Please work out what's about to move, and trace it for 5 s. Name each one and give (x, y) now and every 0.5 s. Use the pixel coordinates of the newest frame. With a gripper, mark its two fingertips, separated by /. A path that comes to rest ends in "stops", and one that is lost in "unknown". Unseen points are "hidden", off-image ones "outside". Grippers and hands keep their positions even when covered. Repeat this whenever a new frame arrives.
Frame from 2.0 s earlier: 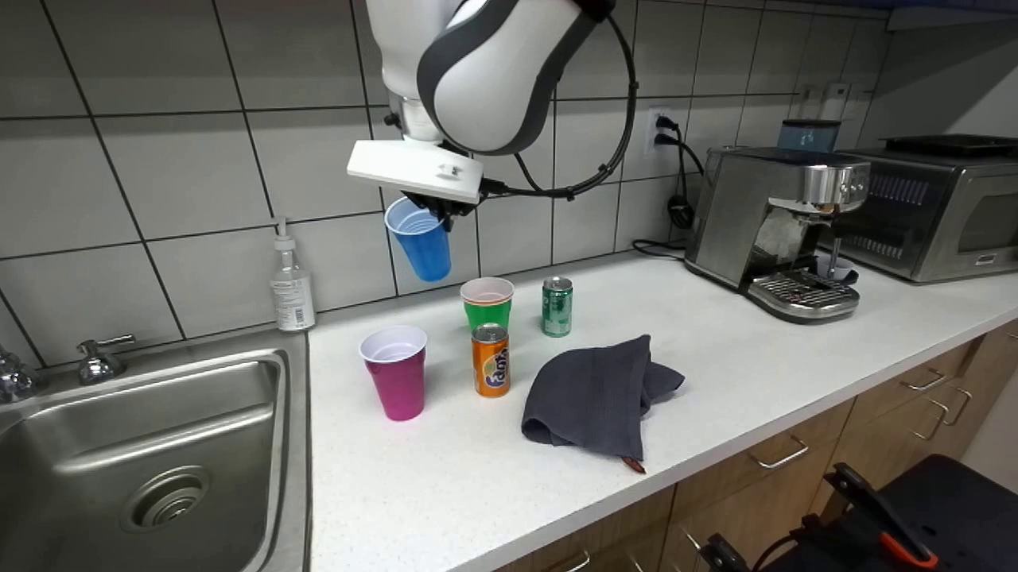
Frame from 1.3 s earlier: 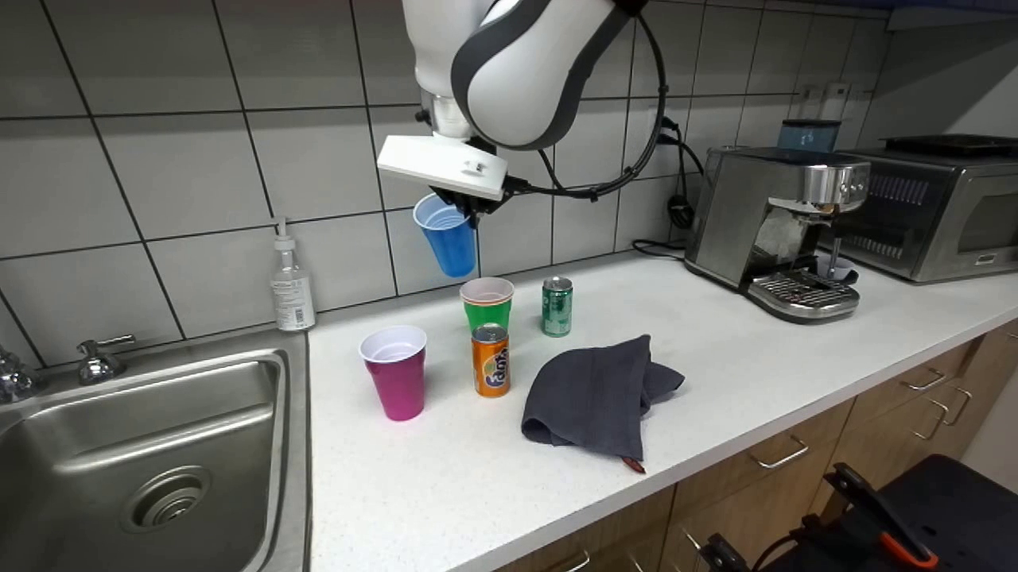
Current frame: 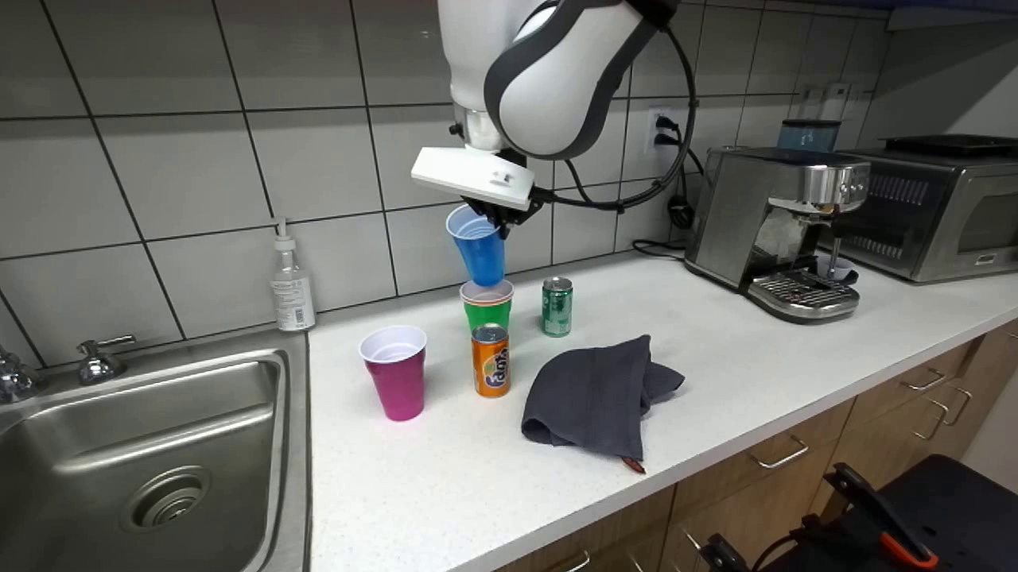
blue plastic cup: (479, 245) (481, 247) (483, 248) (481, 253) (482, 262) (484, 269) (485, 272) (486, 275) (487, 281) (488, 293) (488, 305)
gripper: (503, 234)/(500, 234) (508, 235)/(506, 235) (508, 238)/(505, 238) (504, 244)/(501, 243) (505, 254)/(503, 253) (507, 263)/(504, 263) (506, 267)/(504, 266) (508, 266)/(506, 265) (509, 271)/(507, 270) (508, 277)/(506, 276) (518, 282)/(500, 275)

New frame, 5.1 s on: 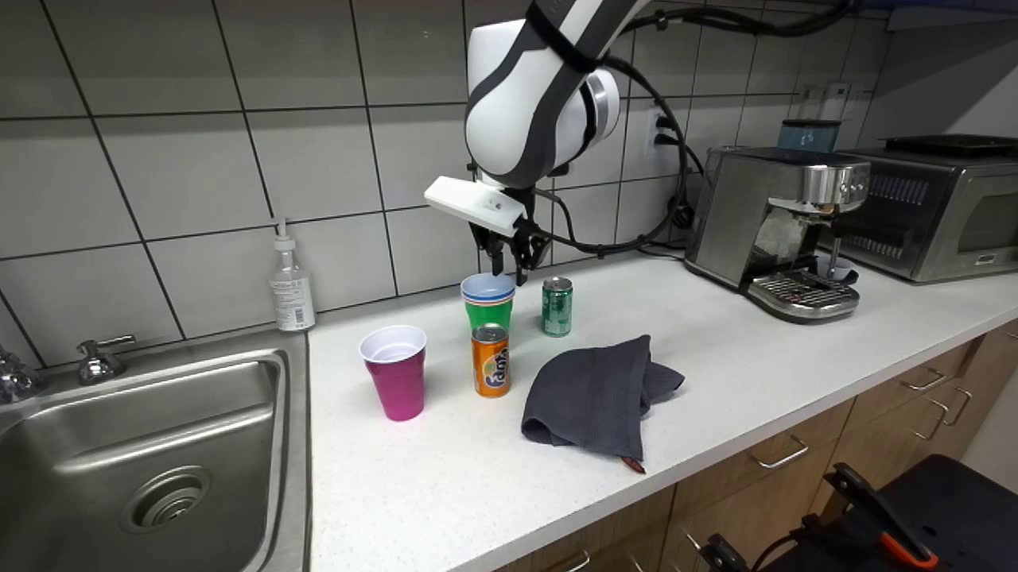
gripper: (521, 282)/(498, 274) (532, 279)/(485, 264) (519, 283)/(468, 272) (518, 285)/(466, 275) (518, 286)/(466, 275) (515, 286)/(463, 275) (494, 285)/(440, 274) (484, 294)/(428, 283) stops

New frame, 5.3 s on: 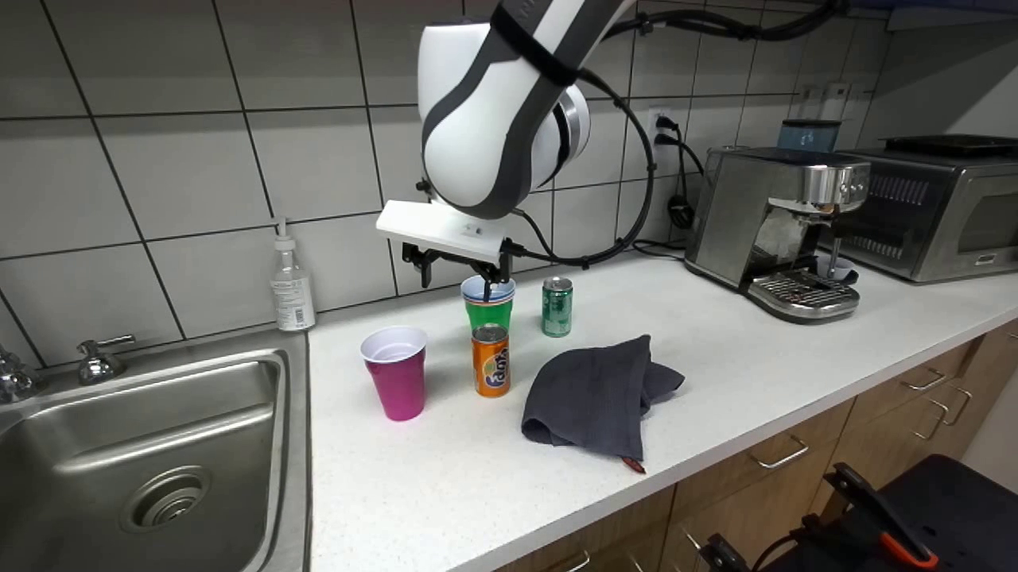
gripper: (485, 296)/(428, 286) (480, 298)/(423, 288) (458, 314)/(396, 308) (447, 325)/(383, 323) (455, 335)/(392, 334) (455, 339)/(394, 339) (450, 343)/(389, 344) (449, 348)/(389, 351) (430, 354)/(402, 356) (413, 357)/(412, 357) (408, 357)/(407, 357)

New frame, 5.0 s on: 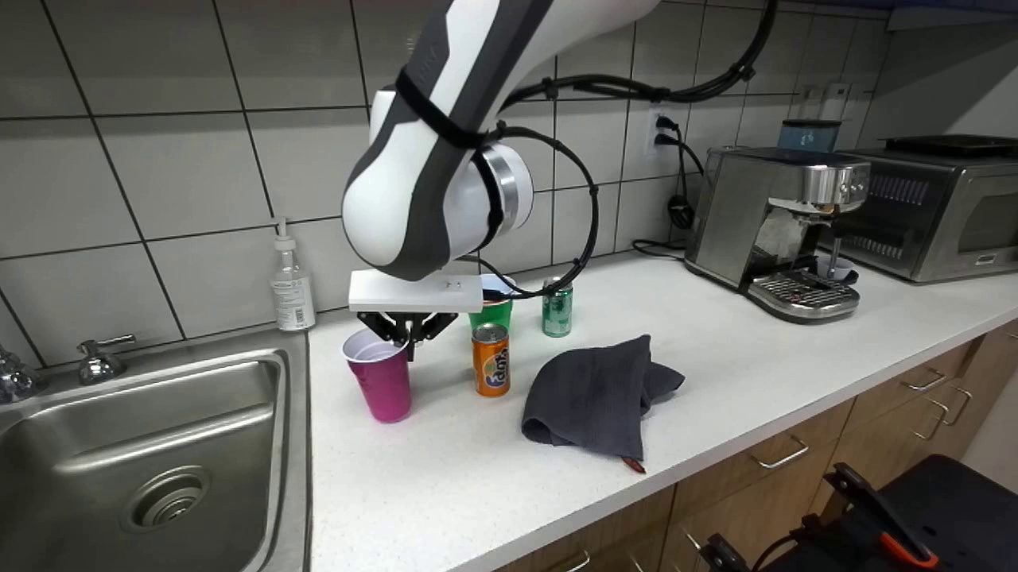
magenta plastic cup: (380, 373) (370, 346) (371, 309) (393, 279) (405, 267) (415, 260) (425, 253) (430, 255) (438, 263) (453, 270) (443, 269)
gripper: (408, 357)/(407, 357) (399, 335)/(398, 335) (398, 299)/(396, 299) (421, 270)/(419, 270) (429, 260)/(427, 260) (441, 250)/(439, 250) (450, 247)/(449, 246) (456, 247)/(455, 247) (466, 254)/(464, 253) (480, 260)/(479, 260) (471, 259)/(469, 259)

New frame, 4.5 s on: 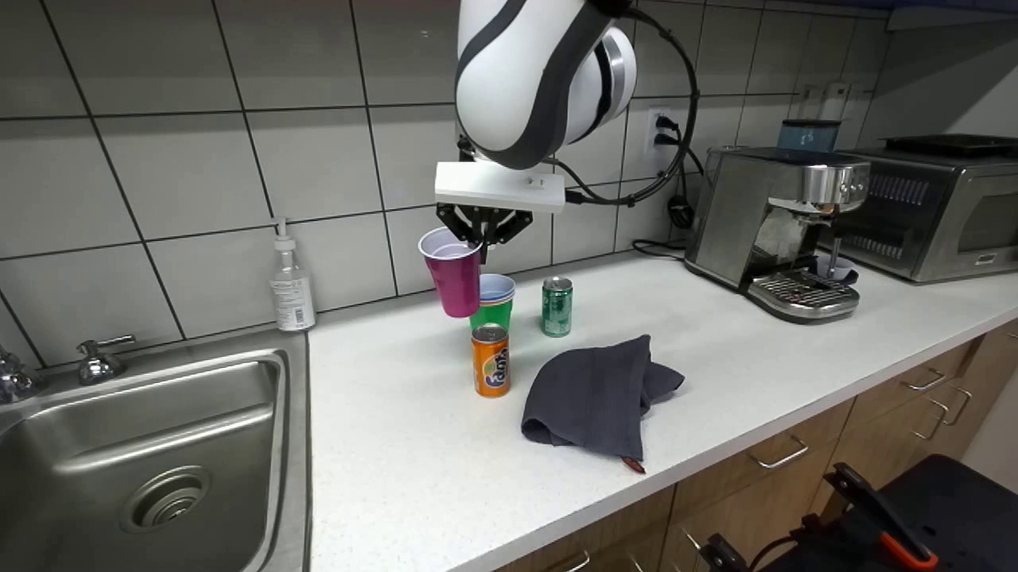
magenta plastic cup: (453, 270) (444, 269) (447, 262) (456, 255) (466, 249) (476, 243) (480, 243) (484, 244) (488, 248) stops
gripper: (480, 260)/(478, 260) (472, 259)/(470, 259) (470, 251)/(468, 251) (484, 241)/(483, 241) (495, 232)/(493, 232) (501, 230)/(500, 230) (504, 230)/(502, 230) (508, 231)/(506, 231) (512, 237)/(510, 237) stops

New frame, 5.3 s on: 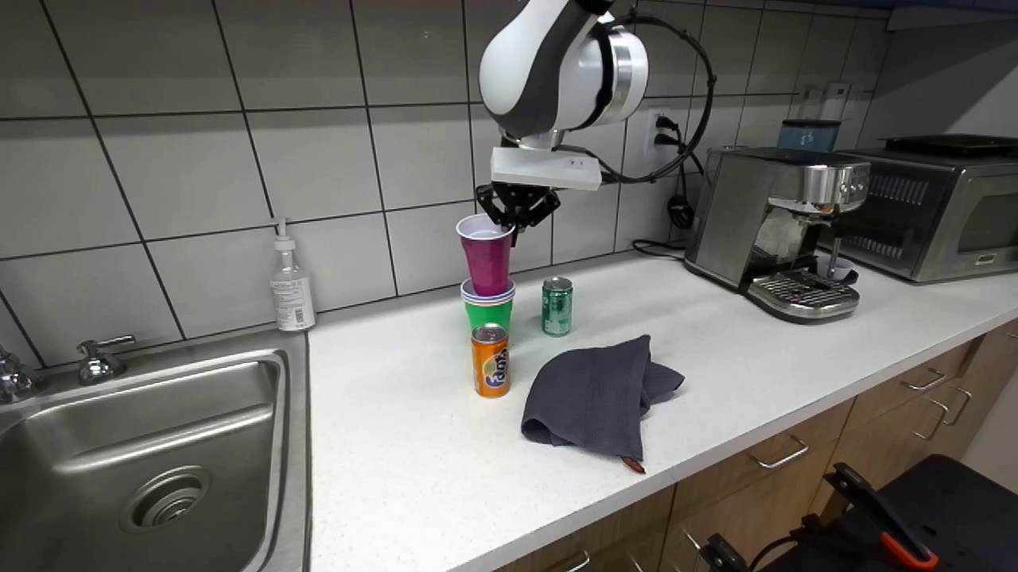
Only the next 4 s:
magenta plastic cup: (487, 254) (486, 266) (485, 277) (485, 284) (488, 307) stops
gripper: (510, 243)/(508, 243) (511, 256)/(509, 256) (509, 267)/(508, 267) (511, 274)/(505, 273) (526, 272)/(490, 271) (521, 261)/(471, 260) (519, 255)/(468, 258) (534, 263)/(481, 269) (551, 271)/(495, 279)

